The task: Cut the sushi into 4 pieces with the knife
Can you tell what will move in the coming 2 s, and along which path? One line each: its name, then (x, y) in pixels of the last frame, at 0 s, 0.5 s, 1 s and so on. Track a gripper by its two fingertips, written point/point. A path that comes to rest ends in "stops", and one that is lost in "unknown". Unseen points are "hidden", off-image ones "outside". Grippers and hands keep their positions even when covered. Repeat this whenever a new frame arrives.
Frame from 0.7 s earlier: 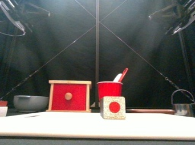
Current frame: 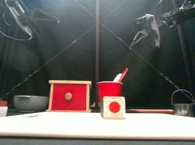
robot's left gripper: (52, 24)/(52, 24) (54, 34)/(54, 34) (51, 39)/(51, 39) stops
robot's right gripper: (131, 49)/(131, 50) (122, 54)/(128, 64) (117, 67)/(125, 76) (116, 69)/(124, 79) (117, 73)/(123, 81)

